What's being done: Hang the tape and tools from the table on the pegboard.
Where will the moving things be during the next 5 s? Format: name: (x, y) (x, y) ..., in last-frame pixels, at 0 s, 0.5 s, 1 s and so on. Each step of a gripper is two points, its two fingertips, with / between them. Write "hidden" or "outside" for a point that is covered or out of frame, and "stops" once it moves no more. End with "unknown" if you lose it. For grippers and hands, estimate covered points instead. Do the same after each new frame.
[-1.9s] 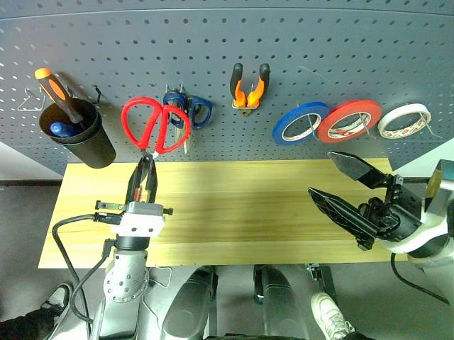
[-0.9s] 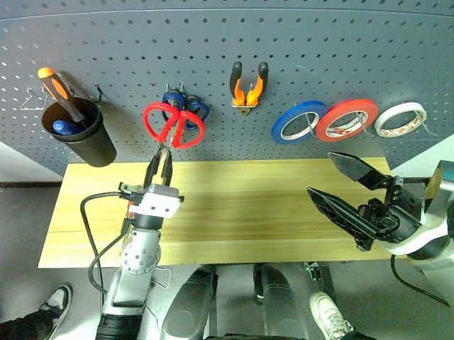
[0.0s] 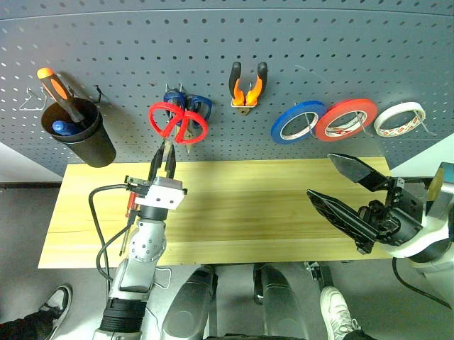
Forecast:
red-handled screwdriver: (131, 214) (131, 214) (131, 214) (131, 214) (131, 214) (131, 214) (131, 214) (131, 214) (134, 224) (143, 220) (158, 207)
left gripper: (164, 141)/(172, 144) (166, 140)/(174, 142) (148, 180)/(176, 186) (125, 189)/(158, 196) (103, 198)/(140, 205) (96, 202)/(135, 208) (106, 206)/(140, 210) (124, 211)/(138, 213) (131, 221)/(139, 222) (140, 216)/(150, 218) (155, 202)/(166, 206)
right gripper: (307, 191)/(327, 155) (306, 190)/(327, 155) (305, 194)/(327, 157) (304, 198)/(326, 162) (303, 201)/(325, 166) (302, 203)/(324, 170) (303, 203)/(325, 170) (304, 202)/(325, 169) (303, 202)/(325, 169) (296, 210)/(317, 176) (284, 223)/(303, 186)

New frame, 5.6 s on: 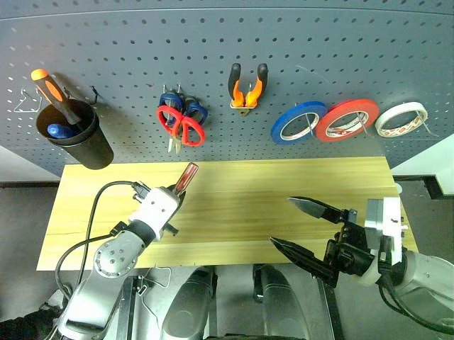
red-handled screwdriver: (176, 191) (173, 171) (169, 147) (160, 85) (142, 46) (84, 40) (72, 40) (63, 39) (57, 49) (63, 69) (57, 96)
left gripper: (173, 186)/(184, 192) (169, 166)/(181, 173) (161, 143)/(176, 151) (148, 88)/(169, 96) (130, 48)/(155, 57) (70, 42)/(96, 47) (59, 41)/(86, 47) (49, 38)/(76, 45) (44, 46)/(70, 53) (51, 67)/(74, 72) (31, 70)/(75, 75)
right gripper: (270, 238)/(287, 198) (275, 229)/(293, 190) (281, 221)/(299, 183) (284, 217)/(304, 180) (284, 214)/(301, 178) (285, 217)/(302, 182) (289, 199)/(304, 159) (279, 187)/(295, 140) (278, 180)/(295, 131) (279, 181)/(296, 132) (282, 183)/(298, 135)

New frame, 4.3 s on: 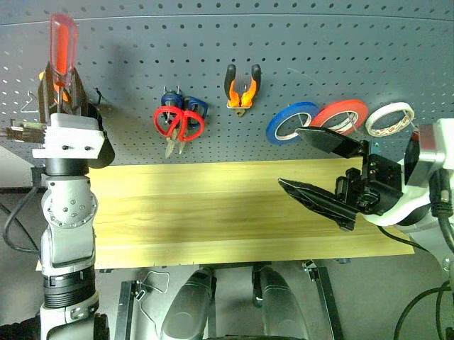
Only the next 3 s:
red-handled scissors: (178, 128) (178, 128) (179, 127) (184, 132) (183, 143) (181, 156) (180, 167)
red-handled screwdriver: (62, 64) (64, 76) (46, 126) (62, 133) (74, 145) (84, 158) (93, 169)
left gripper: (50, 62)/(74, 67) (52, 76)/(75, 79) (0, 61)/(75, 68) (161, 57)/(216, 93) (186, 110)/(229, 142) (176, 177)/(208, 198) (174, 233)/(198, 245)
right gripper: (278, 179)/(294, 130) (280, 183)/(297, 135) (284, 183)/(299, 137) (275, 186)/(293, 143) (274, 209)/(293, 177) (273, 238)/(295, 217) (271, 257)/(294, 246)

